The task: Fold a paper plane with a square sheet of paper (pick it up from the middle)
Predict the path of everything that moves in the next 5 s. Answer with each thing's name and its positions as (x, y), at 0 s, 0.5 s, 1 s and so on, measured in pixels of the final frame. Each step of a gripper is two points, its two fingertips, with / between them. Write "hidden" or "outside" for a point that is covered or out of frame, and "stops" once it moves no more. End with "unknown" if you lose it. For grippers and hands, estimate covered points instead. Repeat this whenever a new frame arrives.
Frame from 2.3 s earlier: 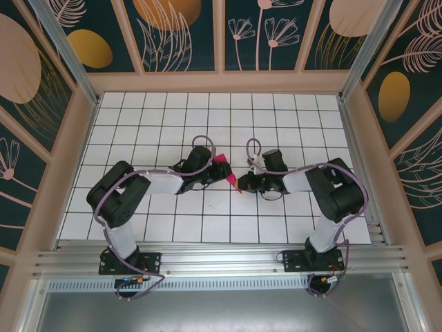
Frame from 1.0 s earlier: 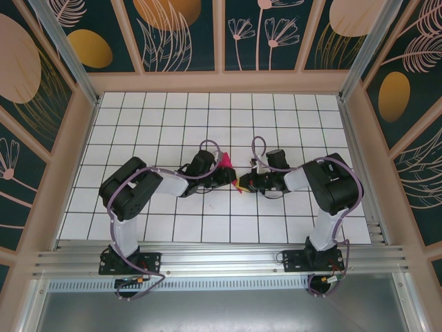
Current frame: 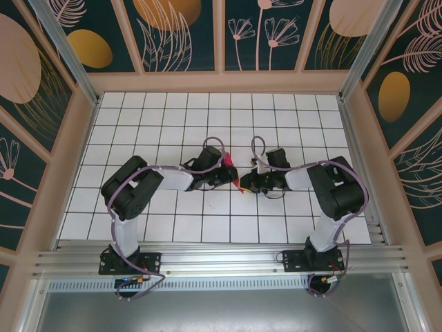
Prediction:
red folded paper plane: (230, 170) (230, 171) (230, 176) stops
robot's left gripper: (231, 177)/(236, 175) (231, 177)/(236, 175) (228, 169)/(235, 167) (226, 170)/(233, 168) stops
robot's right gripper: (238, 186)/(240, 186) (240, 187)/(240, 187) (239, 192)/(240, 192) (241, 196)/(241, 196) (241, 196)/(241, 196) (241, 196)/(241, 196) (241, 193)/(242, 194) (231, 185)/(233, 185) (234, 192)/(235, 192) (237, 194)/(237, 194) (240, 196)/(241, 196)

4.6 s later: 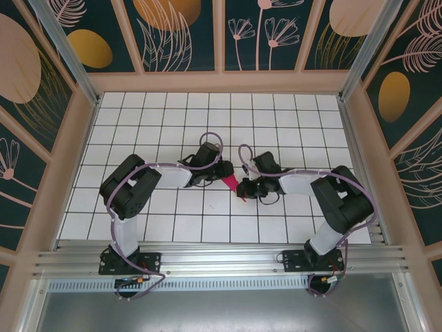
robot's right gripper: (237, 194)/(238, 194) (240, 196)/(241, 196) (242, 197)/(243, 197) (243, 197)/(244, 198) (247, 202)/(248, 202) (237, 188)/(238, 188) (237, 195)/(238, 195) (244, 198)/(245, 199) (242, 187)/(243, 188) (234, 187)/(234, 188) (236, 188)/(237, 188)

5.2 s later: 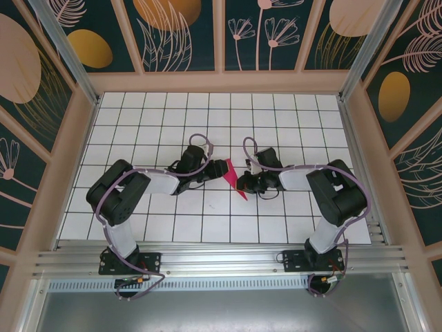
robot's left gripper: (221, 169)/(227, 167) (222, 171)/(228, 170) (222, 169)/(228, 168) (215, 164)/(221, 163) (207, 158)/(214, 156) (231, 174)/(235, 173) (230, 178)/(235, 177) (220, 170)/(226, 168) (210, 163)/(217, 161) (196, 156)/(207, 152) (212, 168)/(223, 163)
robot's right gripper: (237, 187)/(237, 188) (237, 188)/(238, 188) (237, 188)/(238, 188) (237, 188)/(238, 188) (237, 188)/(238, 188) (238, 188)/(238, 188) (238, 188)/(238, 188) (238, 189)/(238, 189) (238, 188)/(238, 188) (238, 176)/(244, 177) (247, 173)/(254, 174)

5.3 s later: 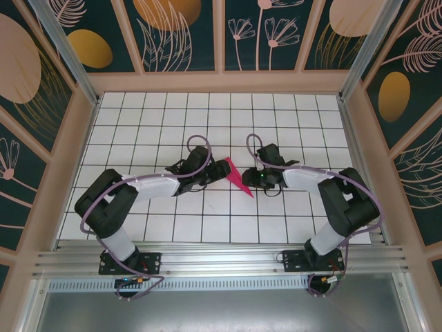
red folded paper plane: (233, 175) (231, 174) (231, 175) (237, 172) (243, 169) (246, 173) (246, 178) (246, 178) (245, 178) (246, 176) (231, 158)
robot's left gripper: (216, 174)/(228, 169) (219, 181)/(229, 176) (224, 183)/(228, 180) (223, 182)/(224, 182) (231, 172)/(231, 172) (238, 179)/(238, 179) (237, 180)/(237, 180) (237, 180)/(237, 180) (236, 180)/(237, 180) (226, 179)/(231, 178) (180, 163)/(200, 156)
robot's right gripper: (245, 181)/(254, 182) (240, 185)/(251, 185) (239, 186)/(250, 186) (241, 174)/(253, 174) (257, 157)/(276, 164) (254, 168)/(267, 171) (248, 187)/(258, 188) (245, 189)/(255, 190) (247, 188)/(252, 187) (249, 187)/(250, 187) (234, 165)/(234, 165)

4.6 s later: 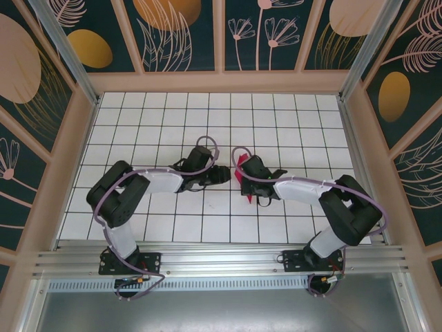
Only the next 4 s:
red folded paper plane: (246, 175) (228, 154) (223, 155) stops
robot's left gripper: (222, 176)/(230, 175) (172, 164)/(192, 156) (161, 172)/(183, 163) (161, 172)/(183, 163) (149, 160)/(172, 151) (117, 157)/(141, 146) (110, 161)/(134, 153) (115, 151)/(140, 146) (117, 151)/(141, 147)
robot's right gripper: (248, 185)/(249, 185) (231, 164)/(231, 164) (223, 165)/(226, 165) (220, 164)/(227, 164) (230, 132)/(249, 134) (301, 132)/(325, 142) (316, 152)/(339, 162) (306, 148)/(329, 154) (298, 149)/(321, 152)

